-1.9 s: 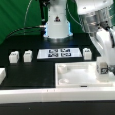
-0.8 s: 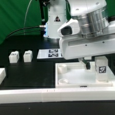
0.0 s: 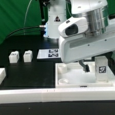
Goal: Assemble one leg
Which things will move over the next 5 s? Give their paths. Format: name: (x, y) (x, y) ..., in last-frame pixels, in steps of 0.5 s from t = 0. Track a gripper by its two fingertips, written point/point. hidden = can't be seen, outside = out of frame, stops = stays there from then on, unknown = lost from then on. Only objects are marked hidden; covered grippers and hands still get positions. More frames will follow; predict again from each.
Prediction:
gripper: (89, 71)/(110, 65) (95, 70)/(105, 67) (95, 69)/(105, 67) (95, 68)/(104, 69) (99, 67)/(103, 71) (101, 67)/(103, 71) (97, 64)/(107, 73) (93, 64)/(114, 67) (90, 67)/(113, 65) (92, 68)/(111, 65) (96, 67)/(106, 66)

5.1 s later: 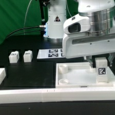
gripper: (96, 67)/(106, 66) (98, 66)/(108, 67) (102, 65)/(107, 69) (106, 65)/(106, 70) (106, 63)/(108, 72) (99, 63)/(112, 71) (92, 67)/(114, 68) (89, 68)/(112, 68) (95, 68)/(106, 68) (95, 68)/(105, 68) (96, 67)/(103, 70)

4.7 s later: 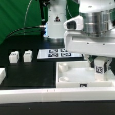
white table leg with tags: (101, 69) (102, 69) (102, 70) (102, 70) (102, 70) (102, 70) (102, 70) (102, 70) (100, 70) stops
white square tabletop: (84, 73) (84, 74) (84, 74) (84, 74) (84, 75) (84, 75) (84, 75) (84, 75) (82, 74) stops
gripper: (95, 68)/(105, 69) (97, 66)/(102, 70) (99, 66)/(100, 71) (100, 66)/(98, 71) (100, 64)/(98, 74) (95, 64)/(105, 72) (90, 64)/(110, 70) (87, 67)/(110, 68) (93, 67)/(103, 67) (93, 67)/(103, 67) (96, 66)/(104, 69)

